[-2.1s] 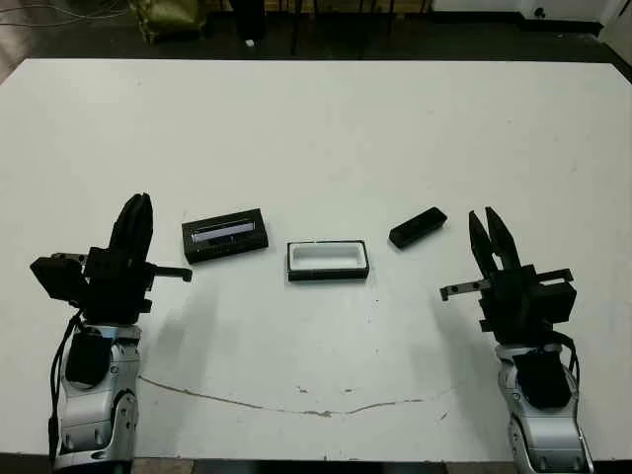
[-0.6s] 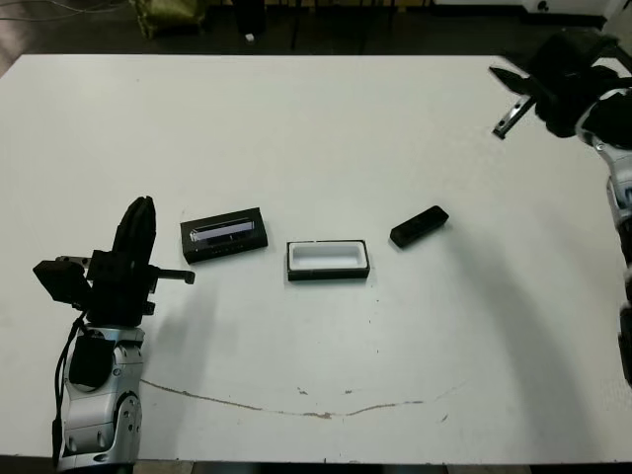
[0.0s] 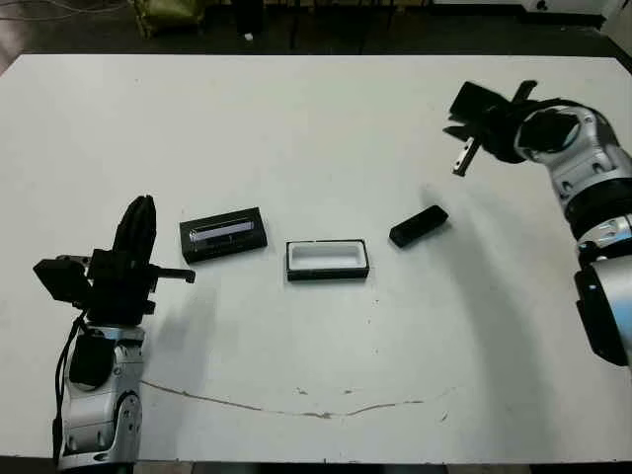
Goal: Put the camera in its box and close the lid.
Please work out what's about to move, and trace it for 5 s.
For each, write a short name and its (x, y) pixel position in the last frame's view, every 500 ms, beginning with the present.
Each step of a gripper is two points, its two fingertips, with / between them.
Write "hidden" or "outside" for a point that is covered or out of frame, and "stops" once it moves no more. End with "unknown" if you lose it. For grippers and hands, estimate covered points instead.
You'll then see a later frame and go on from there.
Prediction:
small black camera: (419, 227) (419, 227) (419, 227) (419, 228) (421, 231) (421, 238) (420, 245) stops
right gripper: (442, 129)/(448, 118) (425, 160)/(429, 149) (417, 182)/(420, 171) (415, 197)/(418, 187) (423, 210)/(425, 200) (427, 223)/(429, 212) (428, 235)/(429, 223) (432, 245)/(431, 232) (434, 246)/(433, 234) (440, 215)/(441, 202) (456, 175)/(461, 156)

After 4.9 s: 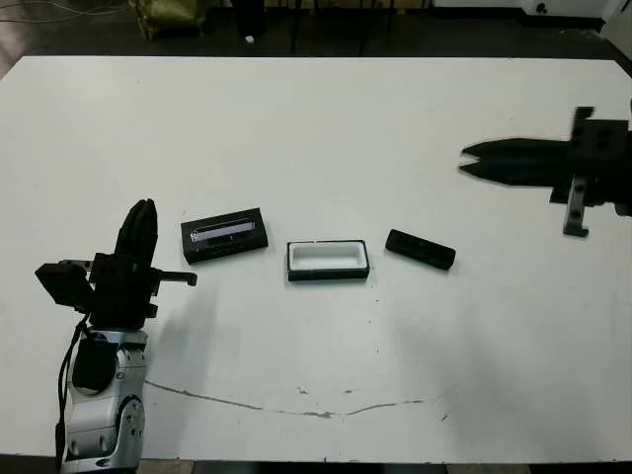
small black camera: (420, 249) (420, 249) (420, 249) (420, 249) (420, 249) (420, 249) (421, 248) (422, 246) (425, 243) (430, 237) (433, 233)
right gripper: (458, 167)/(461, 151) (448, 209)/(462, 175) (437, 251)/(463, 199) (432, 252)/(456, 204) (426, 253)/(448, 209) (420, 255)/(440, 214) (418, 253)/(433, 225) (416, 251)/(425, 236) (416, 250)/(422, 240) (417, 249)/(424, 240) (418, 244)/(424, 234)

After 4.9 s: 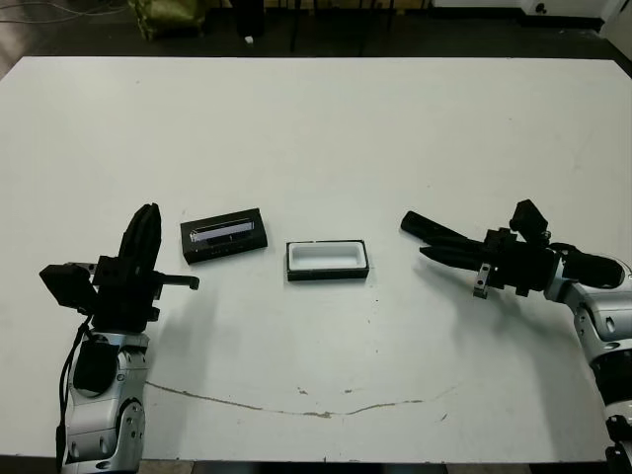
small black camera: (433, 233) (433, 233) (433, 233) (433, 233) (433, 233) (433, 233) (434, 233) (435, 231) (437, 228) (384, 202) (347, 213)
right gripper: (419, 249)/(425, 239) (414, 227)/(420, 215) (414, 234)/(431, 202) (418, 254)/(448, 200) (430, 263)/(462, 217) (436, 259)/(471, 217) (437, 249)/(458, 219) (438, 244)/(448, 224) (439, 243)/(449, 224) (391, 216)/(394, 193) (358, 225)/(357, 201)

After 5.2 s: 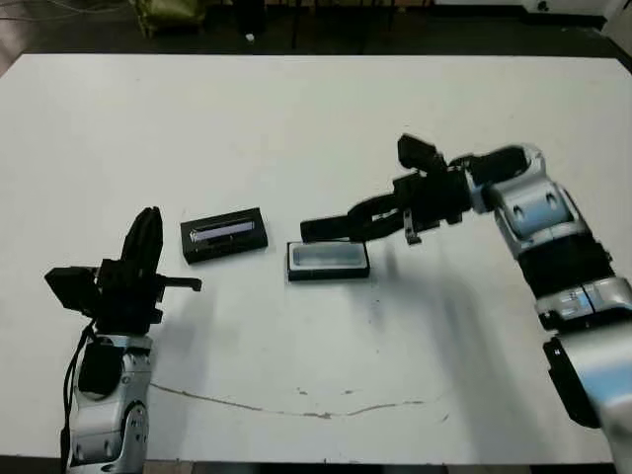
small black camera: (337, 227) (337, 238) (335, 244) (333, 249) (329, 252) (325, 255) stops
left gripper: (149, 207)/(157, 206) (149, 207)/(157, 206) (149, 207)/(157, 206) (149, 207)/(157, 206) (149, 207)/(156, 207) (148, 208)/(156, 207) (148, 211)/(156, 210) (148, 211)/(156, 210) (146, 208)/(154, 208) (154, 169)/(172, 187) (168, 143)/(193, 180)
right gripper: (349, 238)/(347, 214) (349, 250)/(347, 224) (347, 255)/(346, 229) (346, 260)/(344, 234) (341, 262)/(339, 236) (337, 264)/(334, 239) (330, 265)/(325, 239) (333, 276)/(332, 207) (370, 195)/(399, 144) (421, 198)/(444, 171) (460, 217)/(471, 209)

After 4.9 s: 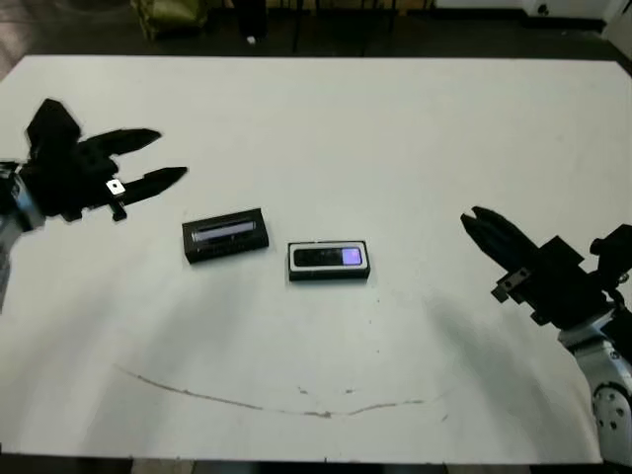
black box lid: (224, 235) (224, 235) (224, 235) (224, 235) (224, 235) (219, 227) (217, 198) (235, 201) (259, 218) (280, 233) (287, 242)
left gripper: (162, 134)/(189, 169) (186, 167)/(205, 210) (210, 199)/(222, 252) (209, 207)/(221, 263) (209, 214)/(225, 265) (202, 217)/(217, 254) (200, 193)/(217, 225) (217, 194)/(233, 229) (241, 209)/(255, 246) (262, 223)/(275, 262) (270, 232)/(282, 269)
right gripper: (461, 215)/(472, 207) (457, 222)/(468, 214) (454, 229)/(464, 221) (448, 236)/(459, 228) (446, 237)/(456, 229) (446, 239)/(455, 231) (444, 241)/(453, 233) stops

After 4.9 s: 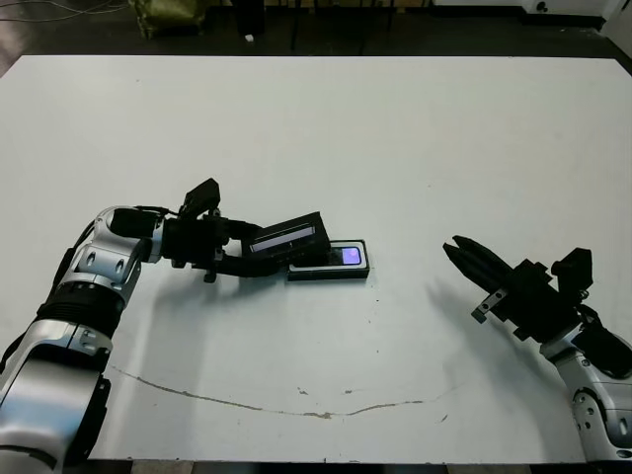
black box lid: (285, 241) (297, 246) (307, 246) (317, 247) (333, 257) (336, 257) (337, 258) (330, 259) stops
left gripper: (269, 231)/(280, 268) (278, 236)/(289, 275) (289, 237)/(300, 278) (299, 239)/(310, 281) (316, 241)/(321, 283) (320, 240)/(323, 283) (321, 240)/(324, 283) (345, 236)/(342, 294) (347, 237)/(341, 302) (341, 222)/(339, 288) (338, 206)/(335, 273)
right gripper: (442, 244)/(452, 236) (441, 246)/(451, 237) (442, 246)/(451, 237) (442, 246)/(451, 238) (443, 245)/(453, 237) (443, 247)/(453, 239) (444, 248)/(454, 241) (444, 250)/(454, 243) (443, 251)/(453, 244) (441, 254)/(450, 247) (439, 257)/(448, 250)

